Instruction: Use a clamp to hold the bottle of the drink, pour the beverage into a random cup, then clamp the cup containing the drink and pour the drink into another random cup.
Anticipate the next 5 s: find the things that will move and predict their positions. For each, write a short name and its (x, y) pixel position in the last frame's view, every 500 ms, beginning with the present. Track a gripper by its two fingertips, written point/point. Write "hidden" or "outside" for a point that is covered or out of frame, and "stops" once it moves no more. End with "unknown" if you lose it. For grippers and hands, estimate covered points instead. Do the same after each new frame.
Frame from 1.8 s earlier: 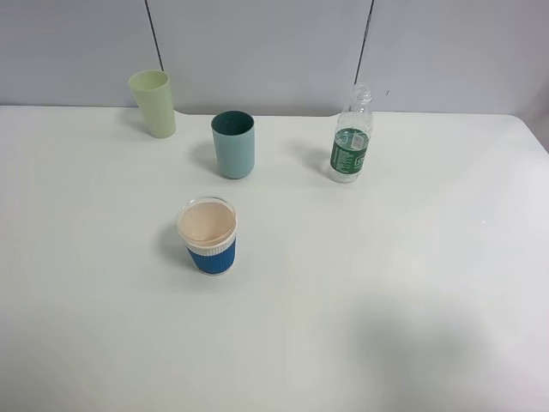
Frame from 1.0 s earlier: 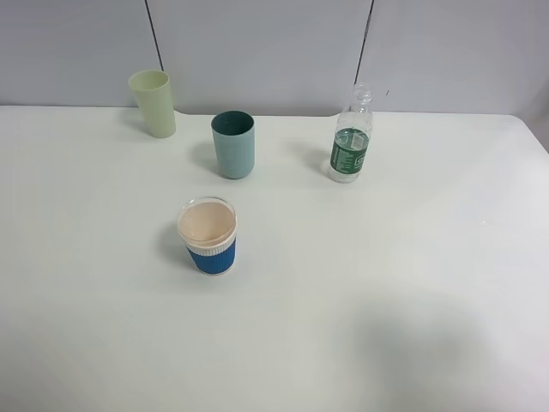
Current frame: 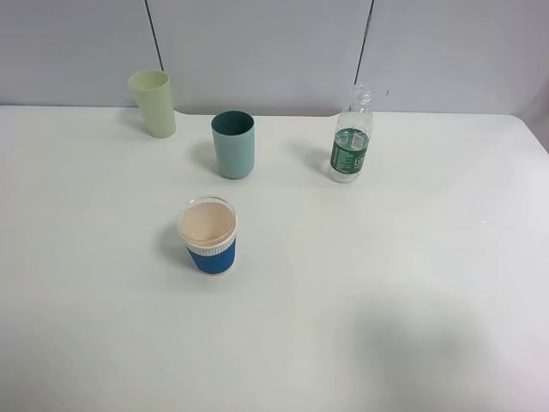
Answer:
black robot gripper: outside outside outside outside (55, 195)/(51, 188) (88, 204)/(85, 197) (123, 197)/(119, 190) (154, 179)/(149, 172) (172, 170)/(161, 159) (186, 168)/(167, 149) (200, 166)/(172, 139)

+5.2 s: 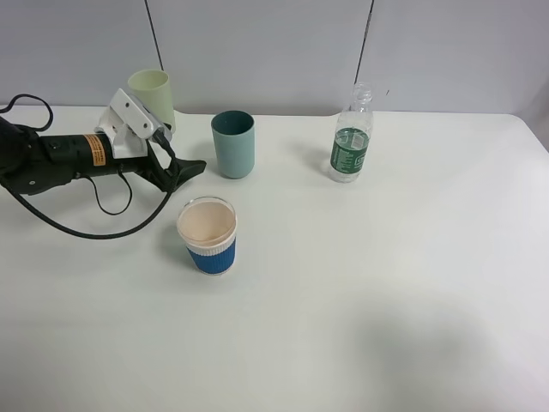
teal cup: (233, 144) (233, 144) (233, 144) (233, 144) (233, 144) (233, 138) (233, 132) (228, 99) (211, 90) (156, 101) (156, 121)
black robot gripper: (205, 166)/(174, 136) (220, 173)/(189, 135) (235, 169)/(203, 132) (250, 165)/(217, 130) (265, 161)/(231, 128) (261, 152)/(229, 124) (258, 143)/(227, 121) (253, 109)/(221, 92) (239, 100)/(203, 84) (188, 108)/(147, 93) (181, 135)/(142, 108)

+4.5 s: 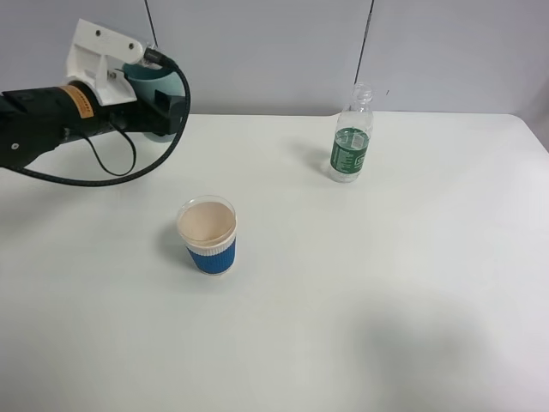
teal cup: (156, 100) (156, 120) (156, 140) (156, 156) (156, 157) (156, 159) (157, 160) (157, 159) (151, 153) (149, 151) (150, 149)
black robot gripper: (188, 107)/(148, 93) (181, 134)/(143, 107) (175, 161)/(138, 122) (169, 183)/(136, 133) (165, 186)/(149, 130) (160, 187)/(159, 130) (155, 189)/(165, 130) (154, 188)/(165, 130) (146, 183)/(159, 124) (142, 180)/(158, 121) (140, 177)/(160, 118)

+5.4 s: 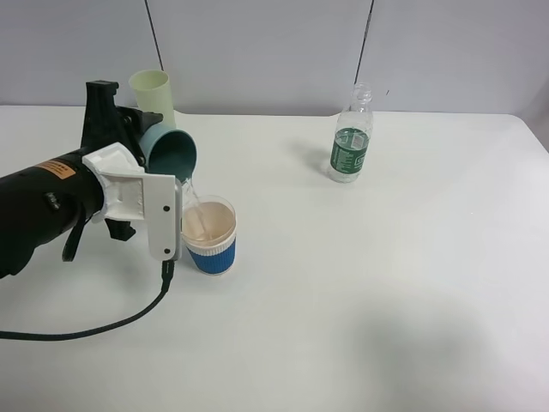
teal cup: (150, 147) (152, 145) (155, 143) (157, 141) (160, 137) (162, 134) (163, 139) (168, 139) (173, 128) (138, 106) (98, 111)
black robot gripper: (138, 174)/(162, 117) (138, 171)/(166, 113) (137, 167)/(169, 109) (136, 164)/(173, 106) (136, 157)/(182, 104) (137, 152)/(188, 102) (151, 164)/(179, 103) (180, 170)/(165, 102) (209, 155)/(155, 95) (185, 128)/(114, 91) (140, 120)/(81, 98)

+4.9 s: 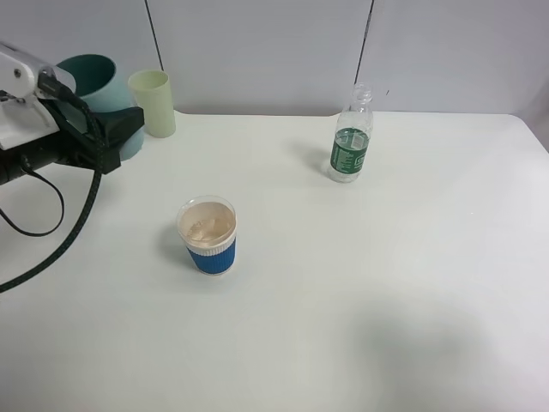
teal cup: (100, 107) (89, 131) (90, 155) (107, 161) (120, 158) (127, 169) stops
black robot gripper: (142, 117)/(82, 94) (129, 138)/(76, 116) (128, 161)/(81, 138) (141, 166)/(98, 144) (153, 163)/(111, 142) (158, 175)/(117, 152) (159, 176)/(118, 154) (166, 180)/(110, 149) (157, 185)/(95, 151) (131, 187)/(67, 156) (101, 156)/(25, 128)

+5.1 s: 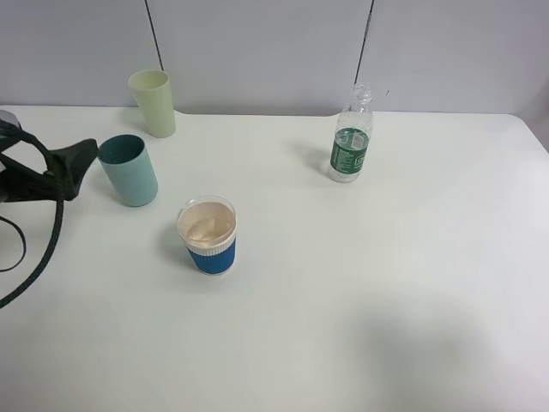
black robot gripper: (96, 148)/(17, 120) (20, 80)/(1, 58) outside outside outside outside outside outside outside outside outside

